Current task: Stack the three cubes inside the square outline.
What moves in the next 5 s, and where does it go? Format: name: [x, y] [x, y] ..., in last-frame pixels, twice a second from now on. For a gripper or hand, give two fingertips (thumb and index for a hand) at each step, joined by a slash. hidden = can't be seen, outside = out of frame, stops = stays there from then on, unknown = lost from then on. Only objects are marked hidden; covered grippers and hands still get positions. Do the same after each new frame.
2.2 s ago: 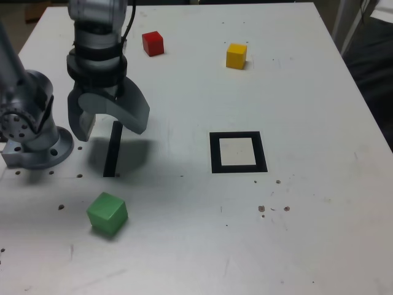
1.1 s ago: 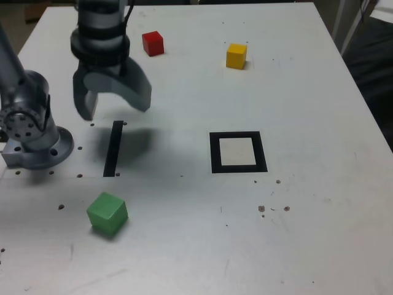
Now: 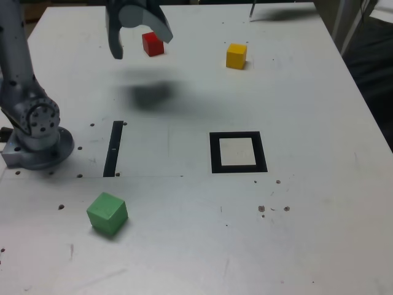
red cube: [153, 44] [153, 44] [153, 44] [153, 44] [154, 44] [154, 42] [154, 40] [156, 39] [173, 55] [192, 78] [210, 104]
gripper: [168, 53]/[121, 51] [170, 36]/[128, 35] [174, 34]/[136, 33] [174, 45]/[138, 43] [163, 48]/[144, 47] [156, 47]/[145, 46] [155, 47]/[144, 46] [162, 42]/[149, 41] [178, 60]/[163, 58] [200, 84]/[184, 82] [220, 108]/[203, 105]

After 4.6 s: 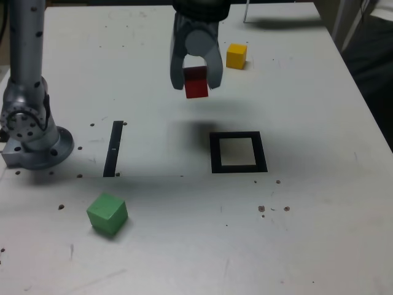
red cube: [196, 82] [213, 109] [222, 124] [229, 136] [233, 144] stops
human hand: outside outside outside outside outside outside outside [349, 12]/[344, 22] [344, 15]/[341, 23] [349, 26]/[347, 35] [348, 40]/[344, 48]
gripper: [204, 88]/[188, 86] [222, 114]/[205, 111] [235, 138]/[218, 135] [242, 144]/[223, 140] [271, 149]/[219, 139] [264, 119]/[213, 112] [253, 83]/[205, 76] [253, 61]/[210, 51] [260, 63]/[219, 53] [238, 64]/[224, 60] [239, 65]/[227, 61]

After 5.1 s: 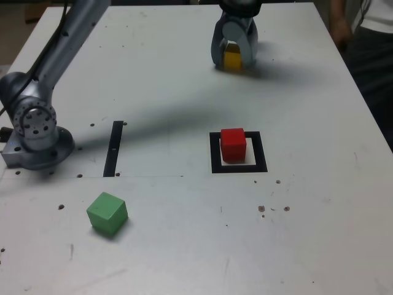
yellow cube: [233, 57] [227, 53] [224, 58] [221, 79] [224, 102] [230, 117] [232, 124] [234, 128] stops
human hand: [348, 43]/[343, 51] [338, 29]/[334, 36] [334, 18]/[329, 23] outside outside outside outside outside outside outside outside
gripper: [239, 65]/[227, 62] [236, 62]/[223, 58] [235, 71]/[220, 68] [230, 92]/[213, 90] [232, 115]/[214, 113] [239, 129]/[221, 127] [262, 138]/[223, 133] [272, 142]/[218, 135] [252, 111]/[196, 108] [202, 139]/[146, 124] [161, 168]/[109, 143]

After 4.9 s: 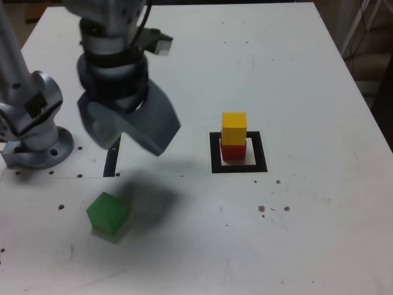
green cube: [107, 213] [107, 213] [107, 213] hidden hidden hidden hidden [166, 115] [206, 94] [226, 98] [230, 103]
gripper: [171, 161]/[118, 138] [138, 195]/[87, 165] [137, 225]/[87, 194] [123, 240]/[88, 217] [106, 230]/[93, 221] [103, 224]/[90, 216] [133, 170]/[117, 163] [177, 126]/[160, 122] [215, 107]/[198, 105] [235, 114]/[218, 111] [240, 117]/[224, 115]

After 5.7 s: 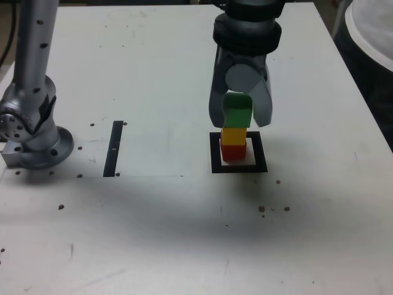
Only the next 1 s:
gripper: [284, 126]/[224, 118] [281, 122]/[221, 115] [245, 93]/[185, 88]

